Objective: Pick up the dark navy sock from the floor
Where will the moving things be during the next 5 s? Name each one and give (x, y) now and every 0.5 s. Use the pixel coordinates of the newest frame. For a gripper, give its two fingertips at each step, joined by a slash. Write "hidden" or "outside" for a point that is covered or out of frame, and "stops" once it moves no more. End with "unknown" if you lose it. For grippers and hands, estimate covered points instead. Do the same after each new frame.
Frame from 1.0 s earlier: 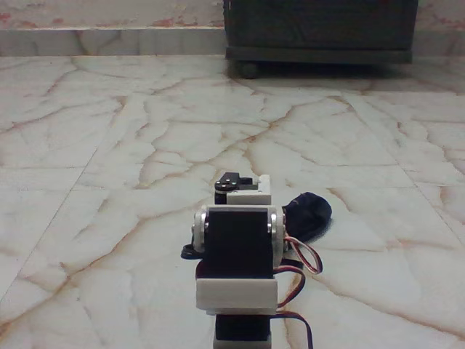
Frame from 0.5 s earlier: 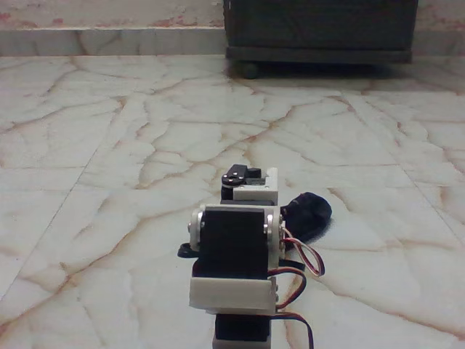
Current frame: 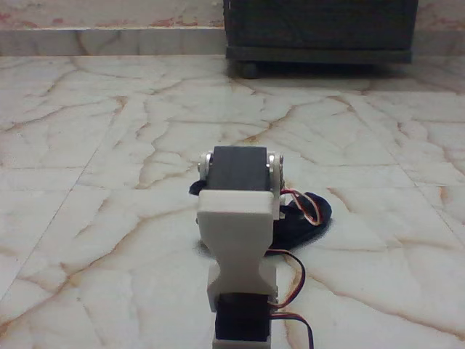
dark navy sock: (267, 228) (267, 228) (267, 228) (267, 228) (268, 227) (266, 227) (258, 233) (250, 245) (252, 243) (267, 217) (283, 191)
gripper: (266, 188)/(266, 188) (266, 200)/(266, 200) (264, 220)/(264, 220) (263, 245)/(263, 238) (253, 273)/(253, 266) (263, 272)/(263, 272) (252, 249)/(252, 249) (245, 245)/(245, 245) (257, 228)/(256, 228) (274, 175)/(274, 175) (279, 175)/(279, 175)

